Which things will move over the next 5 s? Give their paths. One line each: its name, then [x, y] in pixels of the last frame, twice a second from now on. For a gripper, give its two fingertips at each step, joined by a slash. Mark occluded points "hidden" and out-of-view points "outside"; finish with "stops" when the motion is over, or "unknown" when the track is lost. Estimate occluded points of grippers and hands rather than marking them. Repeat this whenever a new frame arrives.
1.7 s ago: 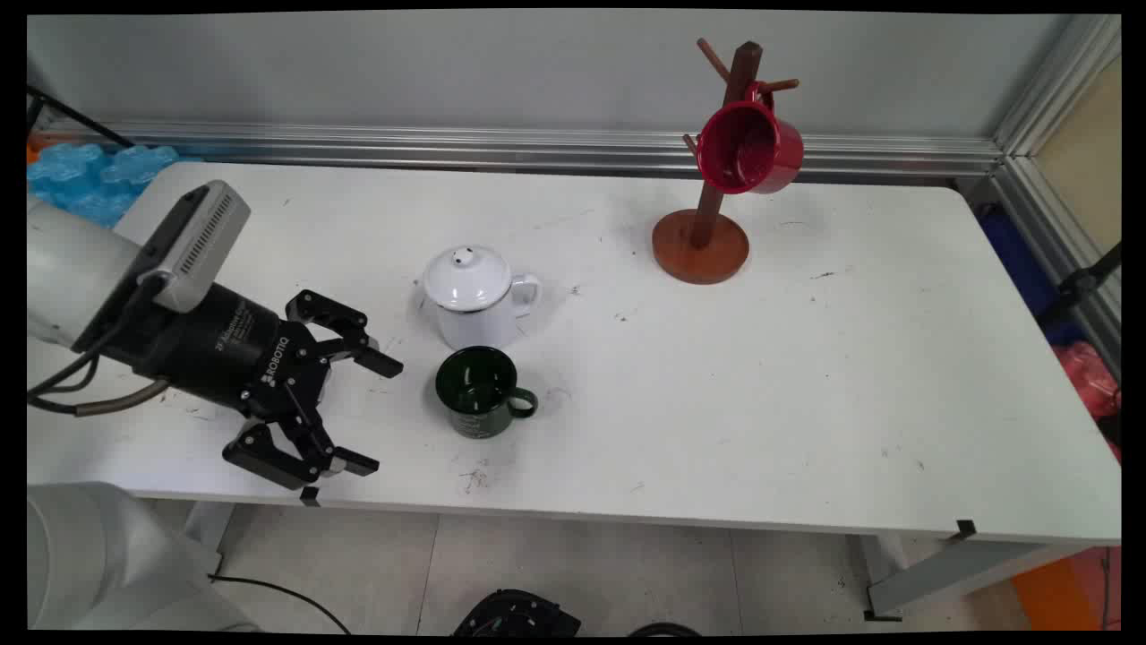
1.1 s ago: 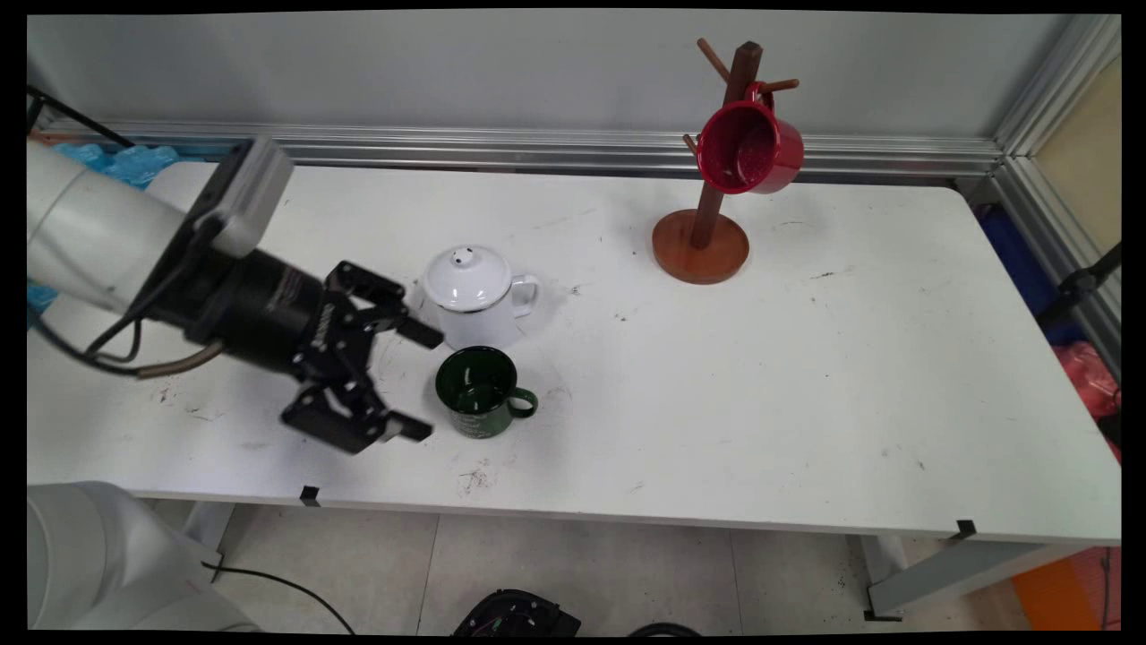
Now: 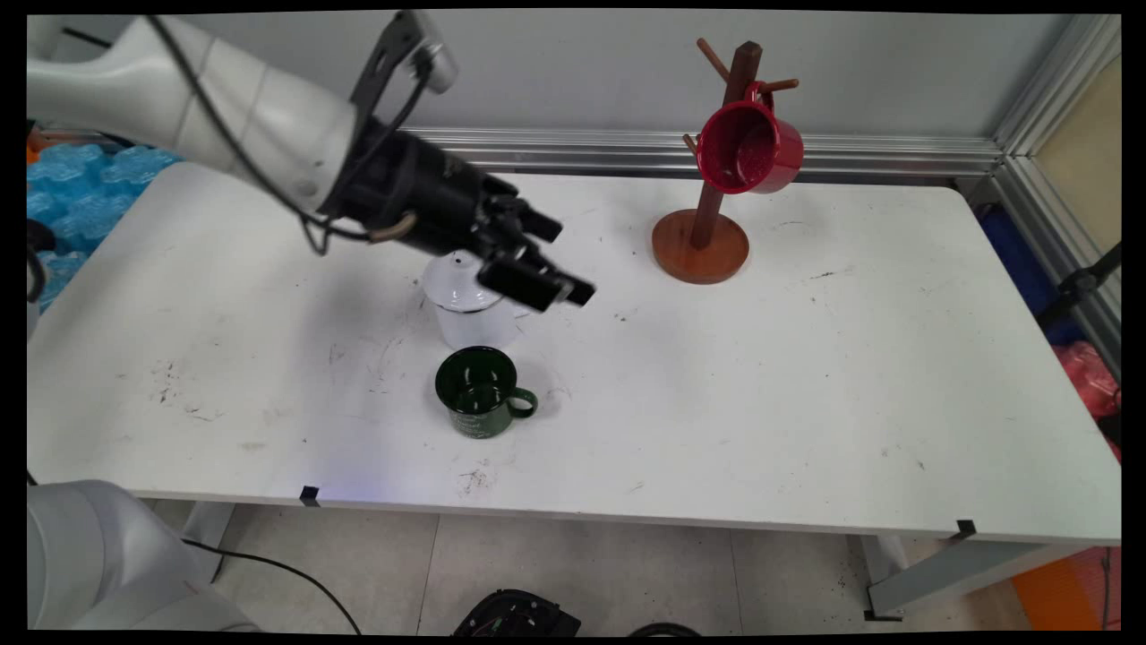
red mug: [750, 145] [750, 145] [750, 145] [750, 145] [750, 145] [750, 145] [750, 145] [748, 143] [748, 142] [770, 136] [804, 137]
black two-finger gripper: [559, 231]/[591, 296] [621, 206]/[655, 250] [679, 179]/[716, 209] [727, 148]/[770, 177] [755, 138]/[804, 167] [770, 132]/[819, 160] [771, 131]/[813, 159] [771, 131]/[804, 155] [771, 131]/[804, 154] [792, 125]/[827, 148] [822, 133]/[858, 161]

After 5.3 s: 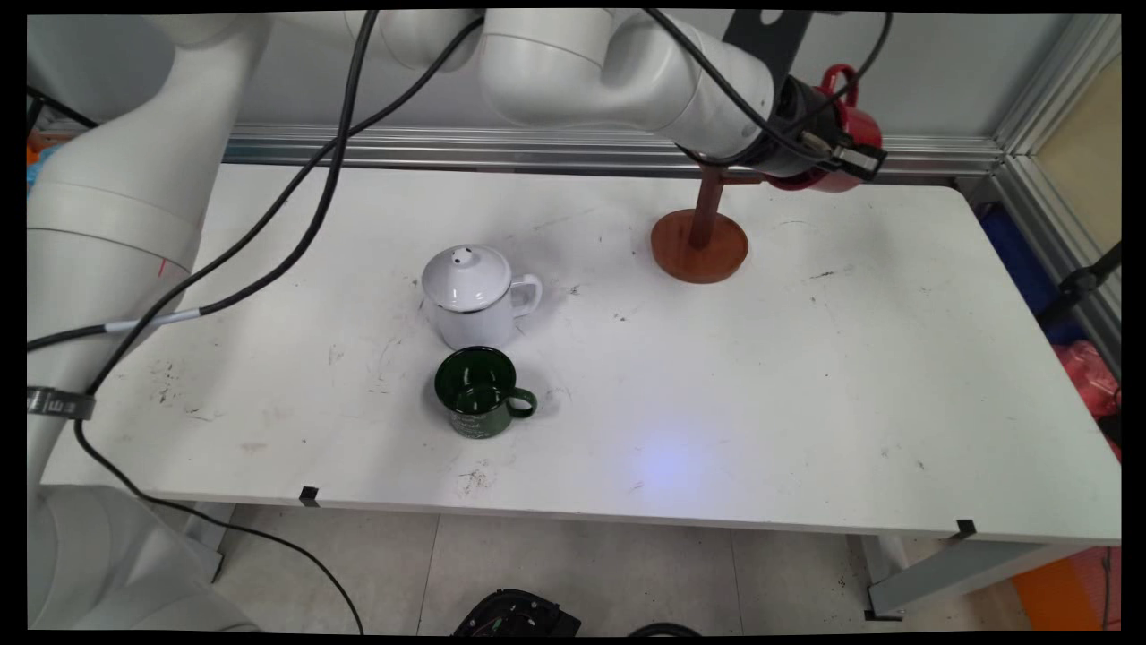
red mug: [824, 138] [808, 155] [791, 172] [726, 171] [655, 158] [589, 141] [543, 132] [522, 148] [510, 174] [505, 191] [501, 206]
black two-finger gripper: [838, 140]/[876, 170] [815, 161]/[843, 199] [791, 183]/[809, 228] [727, 180]/[738, 225] [655, 166]/[661, 208] [589, 147]/[589, 185] [543, 138]/[538, 174] [522, 152]/[516, 187] [510, 176]/[503, 210] [504, 191]/[496, 225] [500, 204]/[491, 238]

